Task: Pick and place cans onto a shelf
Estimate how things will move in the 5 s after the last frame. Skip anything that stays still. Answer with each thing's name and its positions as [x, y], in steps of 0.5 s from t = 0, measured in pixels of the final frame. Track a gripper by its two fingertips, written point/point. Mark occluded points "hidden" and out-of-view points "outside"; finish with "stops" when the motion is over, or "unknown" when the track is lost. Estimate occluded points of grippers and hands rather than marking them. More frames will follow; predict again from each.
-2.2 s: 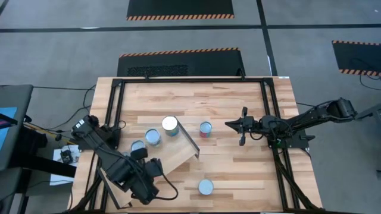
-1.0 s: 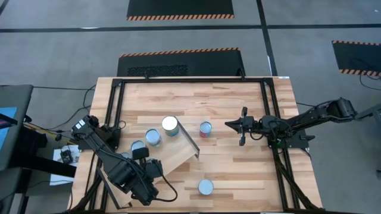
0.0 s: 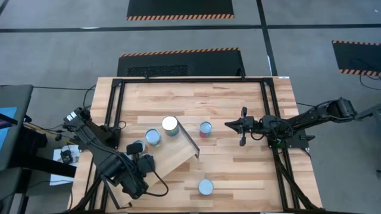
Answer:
robot's left gripper: [147, 168]/[147, 168] [148, 168]/[148, 168] [148, 166]/[148, 170] [156, 157]/[156, 158] [155, 123]/[155, 123] [152, 117]/[152, 117] [144, 118]/[144, 118] [144, 118]/[144, 118] [145, 119]/[145, 119] stops
robot's right gripper: [225, 124]/[225, 124] [225, 124]/[225, 123] [225, 124]/[225, 123] [225, 124]/[225, 124] [225, 124]/[225, 124] [218, 123]/[218, 122] [210, 125]/[211, 122] [205, 129]/[206, 123] [209, 134]/[208, 128] [208, 135]/[207, 130] [208, 130]/[208, 129]

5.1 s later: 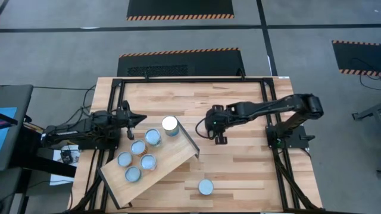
pink and teal can: hidden [210, 116] [187, 138] [172, 152] [165, 151] [165, 152] stops
robot's right gripper: [210, 130]/[210, 128] [211, 118]/[211, 116] [192, 144]/[191, 143] [177, 159]/[176, 158] [170, 156]/[170, 155] [170, 158]/[169, 157] [168, 159]/[166, 154] [176, 155]/[174, 153] [173, 152]/[173, 152] [178, 154]/[178, 153] [203, 172]/[203, 172]

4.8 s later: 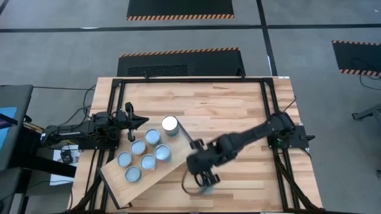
large teal can: [205, 187] [205, 187] [205, 187] [205, 187] [204, 187] [202, 189] [192, 173] [183, 146] stops
robot's right gripper: [195, 167]/[195, 166] [211, 177]/[211, 177] [208, 181]/[209, 176] [207, 180]/[208, 176] [207, 178]/[208, 176] [206, 179]/[206, 179] [194, 167]/[194, 167] [188, 135]/[188, 135] [186, 134]/[186, 134] [186, 134]/[186, 134] [183, 134]/[184, 130]

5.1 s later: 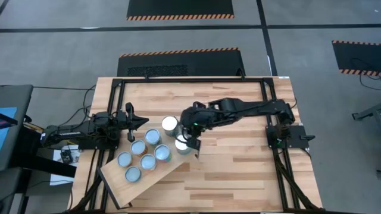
robot's right gripper: [184, 132]/[185, 129] [195, 155]/[195, 155] [188, 152]/[188, 152] [186, 150]/[186, 149] [184, 148]/[184, 147] [188, 154]/[188, 154] [198, 155]/[198, 155] [219, 133]/[219, 133] [230, 114]/[230, 114] [235, 112]/[235, 112] [237, 118]/[237, 118]

